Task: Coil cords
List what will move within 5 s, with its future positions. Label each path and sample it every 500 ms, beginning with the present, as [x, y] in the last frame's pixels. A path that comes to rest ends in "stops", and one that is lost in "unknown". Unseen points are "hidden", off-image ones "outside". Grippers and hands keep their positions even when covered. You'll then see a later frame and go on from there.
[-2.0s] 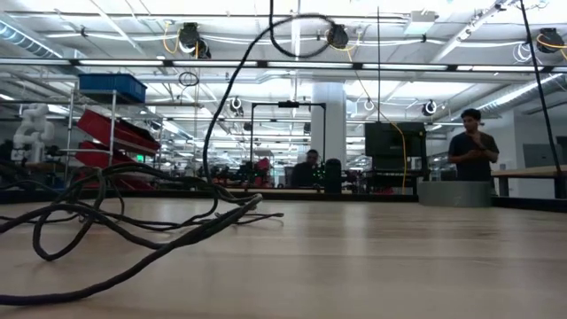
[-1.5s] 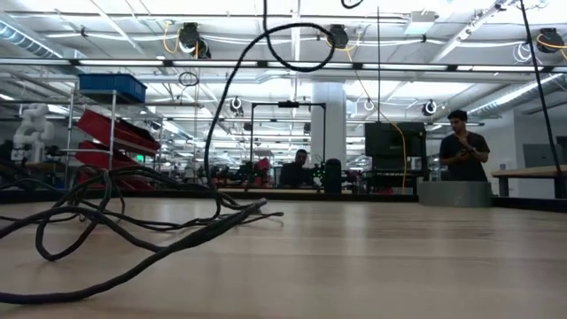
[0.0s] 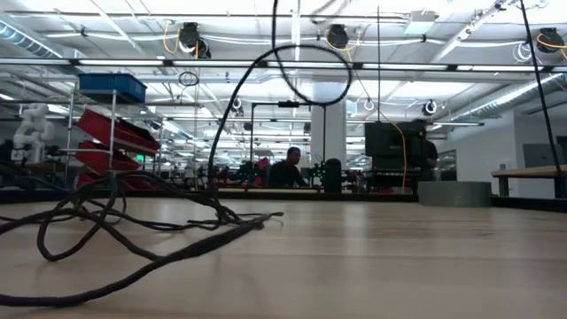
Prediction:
black cord: [167, 200] [164, 197] [164, 197] [165, 197] [165, 197] [159, 191] [161, 183] [168, 177] stops

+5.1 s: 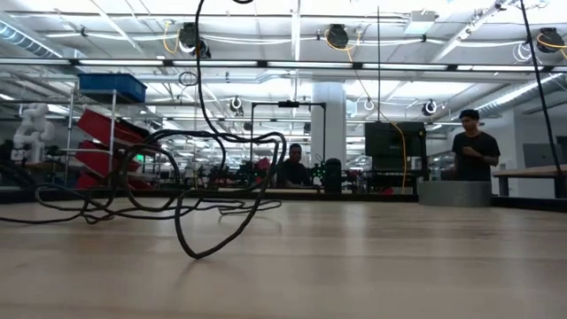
black cord: [172, 175] [174, 178] [178, 178] [189, 181] [198, 183] stops

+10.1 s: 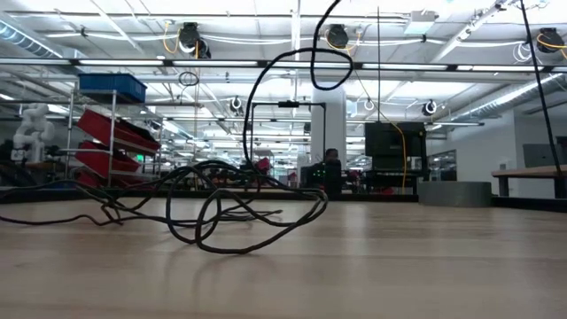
black cord: [210, 186] [209, 186] [197, 185] [193, 184] [191, 183] [188, 181] [187, 180] [187, 179] [190, 182] [194, 184] [197, 185]

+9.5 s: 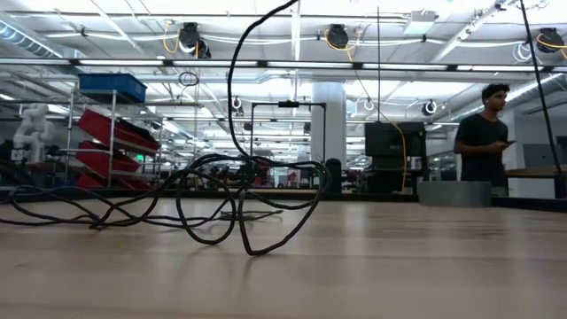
black cord: [201, 184] [197, 184] [187, 176] [211, 181] [225, 184] [226, 186] stops

